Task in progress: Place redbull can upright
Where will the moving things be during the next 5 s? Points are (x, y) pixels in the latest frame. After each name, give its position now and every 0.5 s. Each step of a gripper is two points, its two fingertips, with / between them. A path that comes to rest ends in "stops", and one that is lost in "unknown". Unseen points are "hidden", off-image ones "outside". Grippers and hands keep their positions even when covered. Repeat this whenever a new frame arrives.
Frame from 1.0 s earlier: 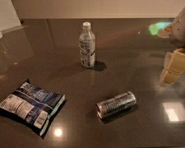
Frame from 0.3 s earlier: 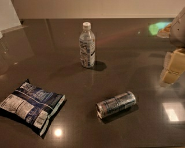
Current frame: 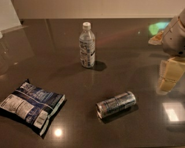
silver and blue Red Bull can: (116, 105) (116, 105) (116, 105) (116, 105) (116, 105) (116, 105) (116, 105) (115, 102) (114, 94) (111, 86) (109, 81)
robot gripper with yellow fingers: (149, 42)/(160, 93) (132, 59)/(151, 112) (117, 73)/(143, 127) (107, 78)/(134, 133) (100, 80)/(126, 135) (99, 84)/(121, 131) (102, 94)/(114, 118) (104, 94)/(112, 112) (103, 87)/(110, 103) (102, 77)/(108, 94) (102, 70)/(107, 87)

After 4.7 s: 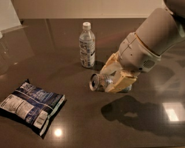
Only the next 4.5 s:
silver and blue Red Bull can: (110, 84) (108, 79) (106, 75) (103, 74) (103, 76) (103, 78) (103, 79) stops
robot gripper with yellow fingers: (101, 74)/(107, 90) (102, 69)/(107, 85) (103, 63)/(106, 79) (102, 63)/(104, 79) (102, 65)/(104, 80) (103, 68)/(104, 82) (104, 70)/(104, 83) stops

